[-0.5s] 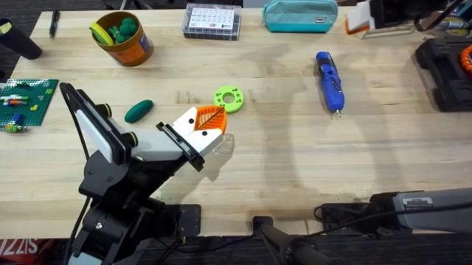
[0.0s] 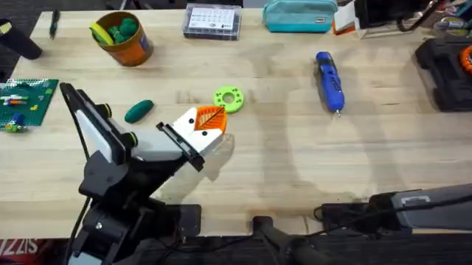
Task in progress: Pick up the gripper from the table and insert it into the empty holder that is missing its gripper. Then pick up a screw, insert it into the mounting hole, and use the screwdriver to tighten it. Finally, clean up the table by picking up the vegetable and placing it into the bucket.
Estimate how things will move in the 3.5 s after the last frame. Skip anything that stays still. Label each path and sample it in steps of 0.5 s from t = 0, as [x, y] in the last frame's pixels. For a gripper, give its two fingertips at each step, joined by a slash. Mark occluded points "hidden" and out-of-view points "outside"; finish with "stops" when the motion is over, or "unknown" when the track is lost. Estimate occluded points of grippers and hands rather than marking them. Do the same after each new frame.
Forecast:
right gripper: [334, 32]/[336, 35] [326, 44]/[341, 44] [317, 55]/[346, 53] [313, 66]/[344, 64] [309, 74]/[341, 71] [310, 76]/[339, 72] [314, 74]/[332, 72] [316, 74]/[327, 74]

